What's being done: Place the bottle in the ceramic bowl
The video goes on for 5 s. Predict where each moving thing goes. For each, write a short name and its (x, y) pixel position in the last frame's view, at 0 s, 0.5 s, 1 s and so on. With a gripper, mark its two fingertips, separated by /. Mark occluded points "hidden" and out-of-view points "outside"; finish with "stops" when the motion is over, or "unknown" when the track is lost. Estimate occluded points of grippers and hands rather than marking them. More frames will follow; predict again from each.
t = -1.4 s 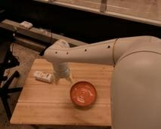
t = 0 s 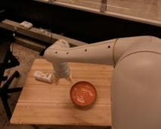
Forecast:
robot's right gripper: (57, 85)/(72, 83) (57, 85)/(72, 83) (55, 83)/(70, 80) (50, 80)/(63, 72) (45, 78)/(56, 69) (43, 78)/(52, 69) (41, 80)/(48, 71) (40, 82)/(47, 73) (42, 81)/(47, 75) (43, 76)/(44, 75) (48, 76)/(49, 75)

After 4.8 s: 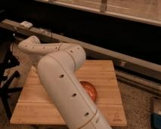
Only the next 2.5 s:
small white labeled bottle: hidden hidden (76, 90) (79, 92) (83, 95) (83, 93)
robot's right gripper: (45, 75)/(46, 75) (55, 78)/(56, 77) (67, 83)/(68, 83) (78, 91)/(81, 89) (75, 93)/(88, 89) (73, 92)/(89, 87)

